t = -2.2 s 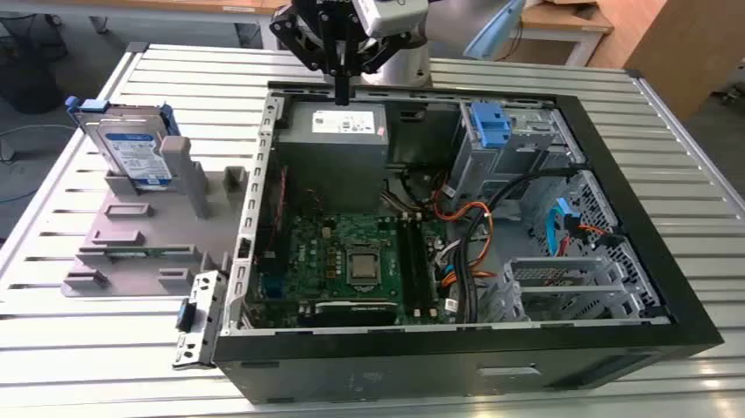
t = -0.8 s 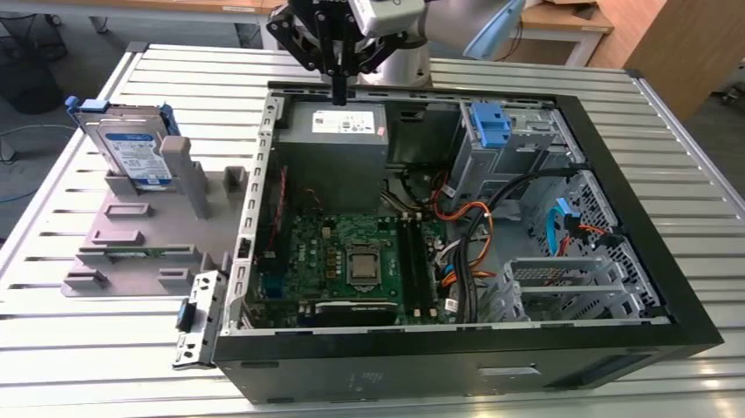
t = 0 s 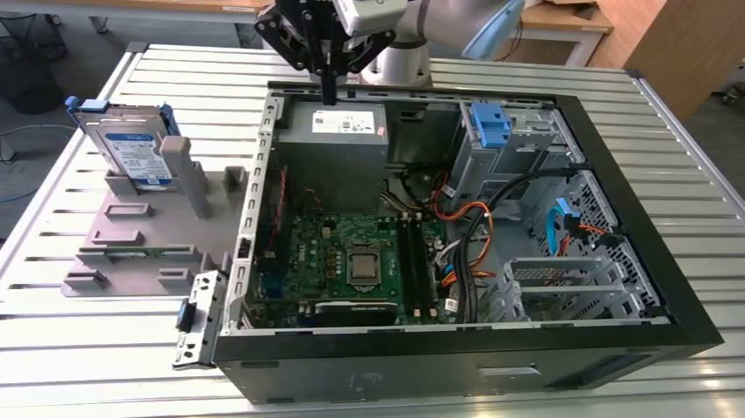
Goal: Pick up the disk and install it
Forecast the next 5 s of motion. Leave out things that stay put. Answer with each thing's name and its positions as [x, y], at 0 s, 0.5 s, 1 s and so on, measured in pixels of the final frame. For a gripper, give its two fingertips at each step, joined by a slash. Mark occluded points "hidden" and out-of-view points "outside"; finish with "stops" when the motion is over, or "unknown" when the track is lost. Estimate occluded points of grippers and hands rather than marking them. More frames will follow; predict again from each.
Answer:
gripper: [321, 112]/[321, 112] [313, 113]/[312, 113] [303, 114]/[302, 114] [292, 114]/[291, 114] [281, 115]/[281, 115] [277, 115]/[277, 115] [277, 115]/[276, 115] [277, 116]/[276, 116] [273, 116]/[272, 116] [265, 117]/[265, 117] [258, 117]/[257, 117]

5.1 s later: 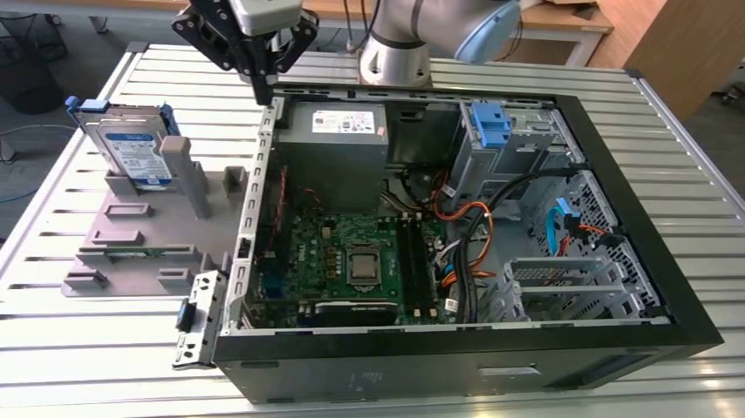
gripper: [256, 117]/[256, 117] [249, 118]/[248, 118] [243, 118]/[242, 118] [239, 119]/[238, 119] [234, 119]/[234, 119] [231, 119]/[230, 119] [227, 119]/[227, 119] [222, 120]/[222, 120] [219, 120]/[218, 120] stops

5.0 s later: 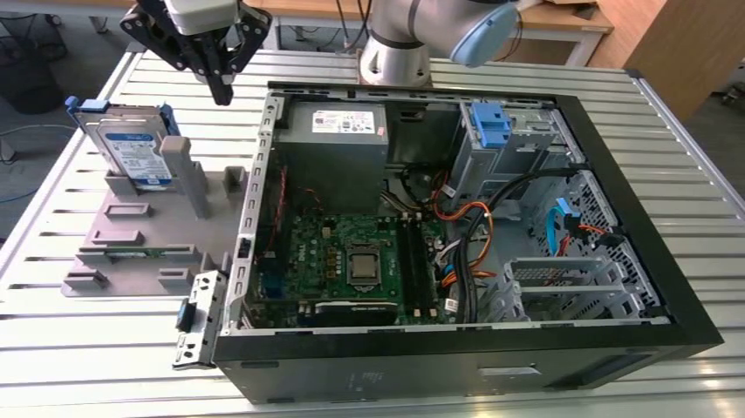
gripper: [215, 121]/[215, 121] [215, 121]/[214, 121] [210, 121]/[209, 121] [203, 122]/[202, 122] [199, 122]/[199, 122] [198, 122]/[198, 122] [196, 122]/[195, 122] [192, 122]/[191, 122] [188, 122]/[188, 122] stops

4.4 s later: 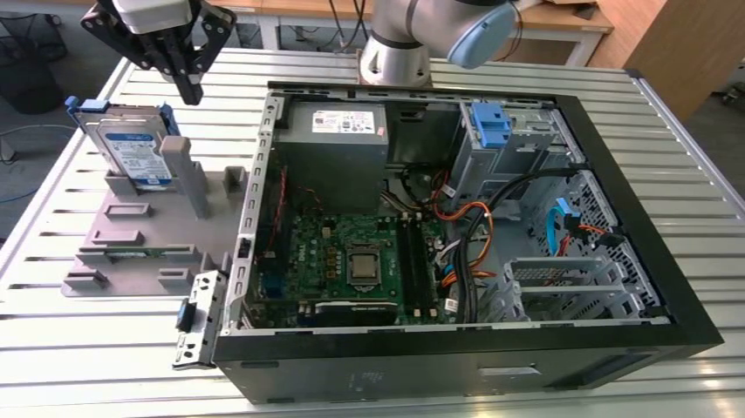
gripper: [185, 123]/[185, 123] [184, 123]/[183, 123] [183, 123]/[182, 123] [182, 123]/[181, 123] [181, 123]/[180, 123] [179, 123]/[179, 123] [179, 123]/[178, 123] [177, 123]/[177, 123] [174, 124]/[173, 124] [170, 124]/[169, 124] [165, 124]/[164, 124]

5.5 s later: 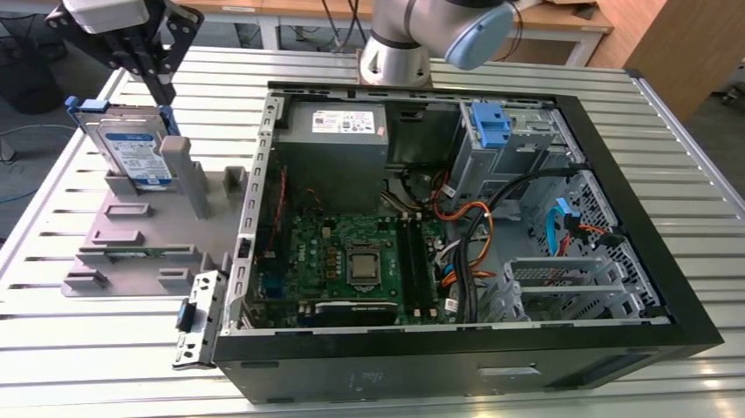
gripper: [158, 125]/[158, 125] [152, 125]/[151, 125] [145, 126]/[145, 126] [139, 127]/[139, 127] [133, 127]/[133, 127] [127, 128]/[127, 128] [121, 129]/[120, 129] [114, 130]/[113, 130] stops

